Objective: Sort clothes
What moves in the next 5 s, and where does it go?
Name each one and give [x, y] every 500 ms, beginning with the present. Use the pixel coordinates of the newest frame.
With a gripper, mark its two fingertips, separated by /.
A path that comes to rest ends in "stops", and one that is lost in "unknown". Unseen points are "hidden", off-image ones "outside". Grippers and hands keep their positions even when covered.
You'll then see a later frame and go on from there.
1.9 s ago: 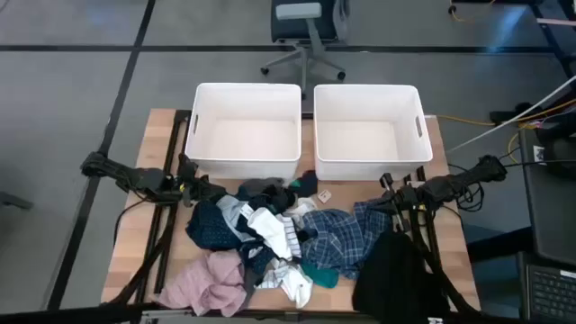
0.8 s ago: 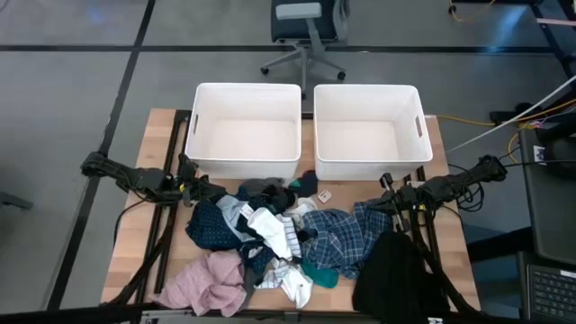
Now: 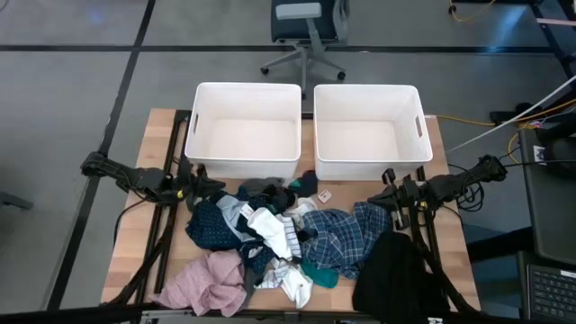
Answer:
blue plaid garment: [345, 238] [345, 238] [345, 238] [345, 238] [345, 238] [345, 238] [345, 236] [343, 230] [339, 211] [337, 177] [338, 144]
black garment: [398, 279] [398, 279] [398, 279] [398, 279] [398, 279] [398, 279] [398, 279] [397, 279] [393, 279] [384, 278] [377, 278]
robot's right gripper: [368, 200]/[368, 200] [366, 186]/[366, 185] [338, 196]/[338, 195] [330, 222]/[331, 204] [333, 242]/[334, 222] [335, 247]/[334, 231] [336, 237]/[336, 235] [334, 226]/[334, 224] [334, 200]/[334, 197] [331, 157]/[332, 154] [351, 91]/[353, 87]

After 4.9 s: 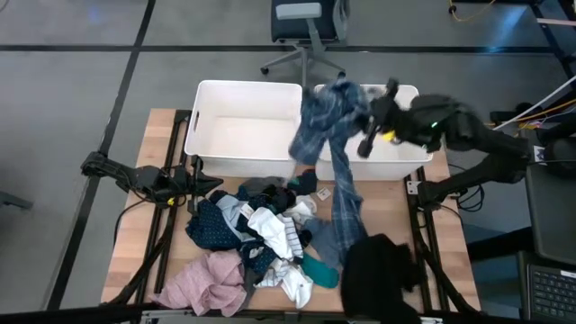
blue plaid garment: [335, 149] [349, 123] [363, 96] [366, 84] [356, 102] [347, 126] [345, 136] stops
robot's left gripper: [223, 181]/[223, 181] [223, 181]/[223, 181] [223, 181]/[223, 181] [224, 182]/[224, 182] [224, 182]/[224, 182] [224, 182]/[224, 182] [224, 182]/[224, 182] [222, 180]/[222, 180] [223, 181]/[223, 181] [213, 168]/[213, 168] [217, 173]/[217, 173]
robot's right gripper: [343, 106]/[345, 103] [401, 22]/[404, 19] outside outside [377, 69]/[379, 66] [357, 109]/[358, 106] [354, 132]/[356, 129] [357, 125]/[364, 112] [330, 69]/[341, 54] [313, 84]/[321, 69] [321, 202]/[321, 184]

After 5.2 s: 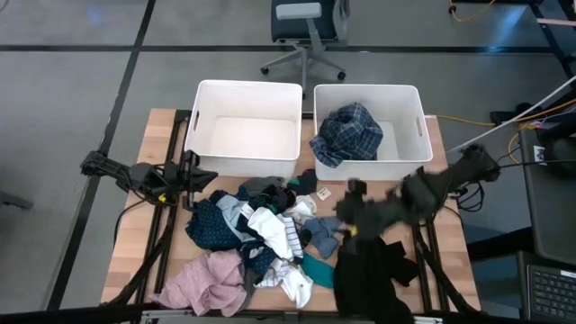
blue-gray socks: [324, 234] [324, 234] [324, 234] [324, 234] [324, 234] [329, 227] [333, 197] [332, 161] [342, 144] [354, 134] [349, 148]
robot's right gripper: [332, 231]/[333, 212] [330, 237]/[330, 220] [325, 225]/[326, 210] [329, 227]/[332, 215] [331, 222]/[331, 222] [330, 208]/[330, 207] [333, 154]/[334, 152] [356, 104]/[357, 102] [364, 90]/[365, 89] [381, 66]/[383, 65] [365, 94]/[366, 93]

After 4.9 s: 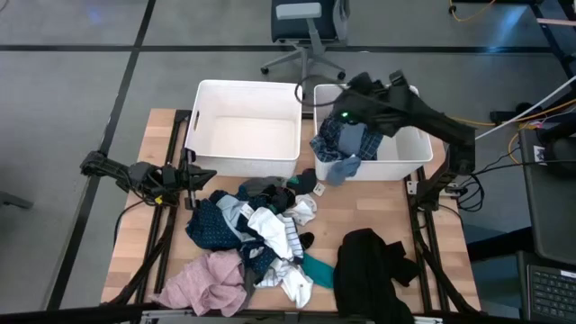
blue-gray socks: [349, 146] [349, 157] [349, 157] [349, 157] [349, 157] [349, 157] [349, 157] [347, 156] [354, 133] [361, 119] [364, 132]
robot's right gripper: [367, 85]/[368, 84] [361, 118]/[362, 117] [351, 132]/[360, 123] [333, 168]/[343, 155] [344, 203]/[351, 189] [345, 187]/[354, 175] [345, 170]/[351, 164] [346, 163]/[347, 161] [358, 124]/[359, 123] [381, 100]/[382, 99] [371, 119]/[381, 115]

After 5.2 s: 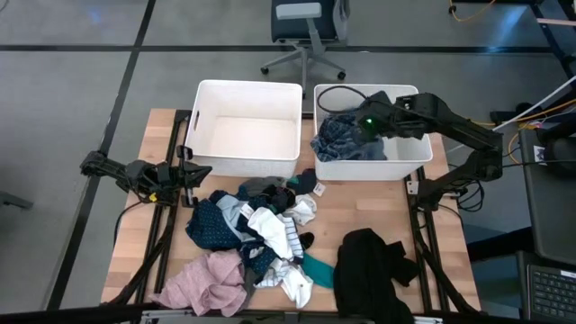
robot's right gripper: [362, 128]/[375, 122] [331, 159]/[341, 149] [336, 155]/[338, 152] [357, 137]/[357, 137] [366, 142]/[366, 141] [320, 175]/[328, 162] [289, 227]/[293, 208] [273, 249]/[275, 231] [283, 254]/[285, 236] [282, 241]/[283, 233] [282, 232]/[282, 231]

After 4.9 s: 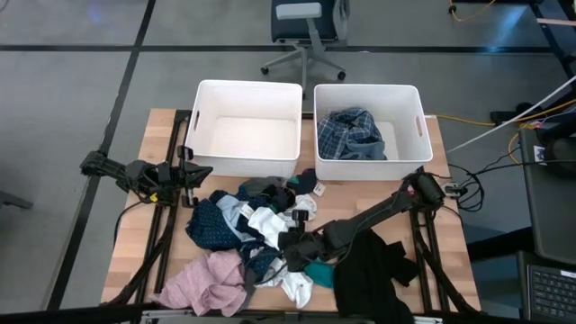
white sock: [271, 229] [274, 212] [269, 179] [267, 133] [270, 123] [271, 138] [273, 150] stops
robot's left gripper: [212, 168]/[212, 168] [212, 168]/[212, 168] [212, 168]/[212, 168] [212, 168]/[212, 168] [215, 171]/[215, 171] [216, 171]/[216, 171] [217, 173]/[217, 173] [225, 183]/[225, 183] [226, 184]/[226, 184] [225, 183]/[225, 183] [217, 172]/[217, 172]
robot's right gripper: [282, 237]/[282, 235] [284, 205]/[284, 205] [269, 166]/[270, 166] [271, 107]/[271, 106] [273, 115]/[277, 110] [277, 155]/[286, 138] [291, 240]/[291, 223] [304, 221]/[305, 208] [305, 212]/[307, 200] [305, 207]/[305, 207] [299, 194]/[299, 194]

